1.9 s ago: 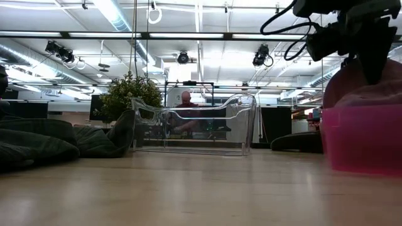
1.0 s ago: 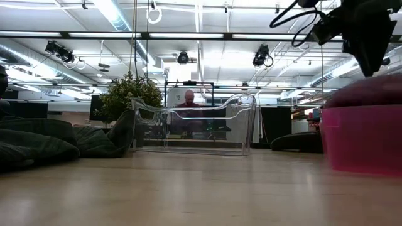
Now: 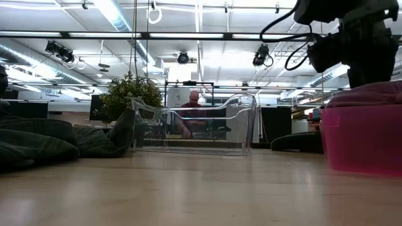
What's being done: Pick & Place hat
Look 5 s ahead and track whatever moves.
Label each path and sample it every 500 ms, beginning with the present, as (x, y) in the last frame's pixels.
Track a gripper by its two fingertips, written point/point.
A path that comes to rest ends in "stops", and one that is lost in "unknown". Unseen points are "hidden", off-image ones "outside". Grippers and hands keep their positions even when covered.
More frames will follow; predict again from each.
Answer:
dark gray cap: (309, 143) (309, 143) (309, 143) (309, 143) (310, 136) (294, 97) (278, 57) (261, 18) (244, 7) (227, 1) (215, 1)
robot's right gripper: (380, 100)/(380, 100) (340, 66)/(341, 67) (314, 98)/(325, 101) (311, 134)/(325, 131) (330, 130)/(330, 130) (307, 39)/(307, 40) outside outside outside outside outside

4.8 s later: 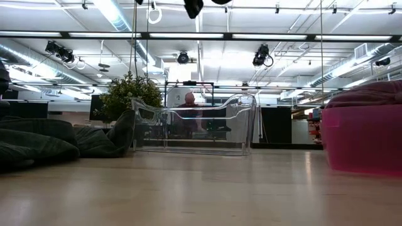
dark gray cap: (221, 1) (205, 1) (198, 1) (205, 22) (200, 69) (197, 91) (192, 92) (192, 94) (194, 97) (201, 95) (224, 85)
robot's left gripper: outside outside outside outside (197, 40)/(197, 39) (194, 59)/(195, 58) (187, 65)/(187, 64) (187, 64)/(187, 63) (189, 62)/(190, 61) (194, 66)/(194, 65) (201, 66)/(201, 65)
robot's right gripper: outside outside outside outside/(293, 21) (296, 6)/(303, 20) (291, 12)/(296, 22) (283, 22)/(288, 31) (274, 24)/(279, 34) (270, 26)/(275, 35) stops

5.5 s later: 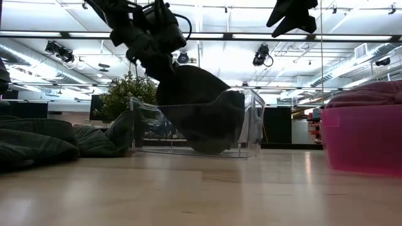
dark gray cap: (201, 108) (189, 88) (184, 84) (182, 97) (165, 107) (165, 113) stops
clear plastic bin: (198, 126) (198, 126) (198, 126) (192, 126) stops
dark green cap: (87, 138) (87, 138) (87, 138) (81, 138) (78, 138) stops
robot's left gripper: (185, 89)/(185, 89) (188, 66)/(188, 65) (188, 51)/(188, 50) (190, 66)/(191, 65) (172, 78)/(173, 77) (173, 90)/(178, 87) (167, 87)/(183, 77) (129, 61)/(143, 51) (81, 56)/(91, 51) (42, 107)/(54, 103) (34, 125)/(48, 122)

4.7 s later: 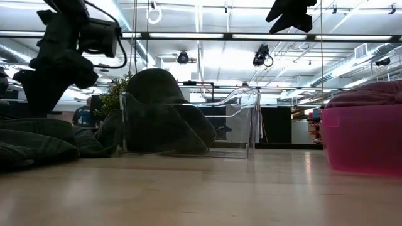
clear plastic bin: (190, 127) (190, 127) (193, 127) (199, 127) stops
robot's left gripper: (34, 114)/(47, 110) (29, 128)/(44, 125) (45, 129)/(56, 126) (46, 125)/(46, 125) (67, 68)/(67, 68) (104, 7)/(104, 7) outside outside outside outside (117, 4)/(117, 3)
robot's right gripper: (267, 22)/(271, 33) (267, 22)/(271, 32) (267, 22)/(271, 33) (265, 20)/(269, 31) outside/(244, 7) (219, 19)/(225, 31) (186, 34)/(190, 47) (190, 46)/(195, 57) (184, 17)/(186, 31) outside outside

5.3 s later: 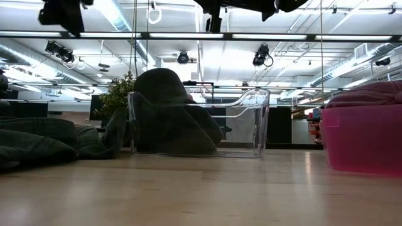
clear plastic bin: (199, 127) (199, 127) (199, 127) (203, 127) (207, 127) stops
dark green cap: (79, 138) (79, 138) (79, 138) (76, 125) (87, 84) (126, 24) hidden hidden hidden hidden hidden
robot's left gripper: (80, 39)/(83, 33) (51, 107)/(70, 101) (40, 140)/(62, 133) (63, 127)/(64, 127) (91, 48)/(92, 48) outside outside outside outside outside outside

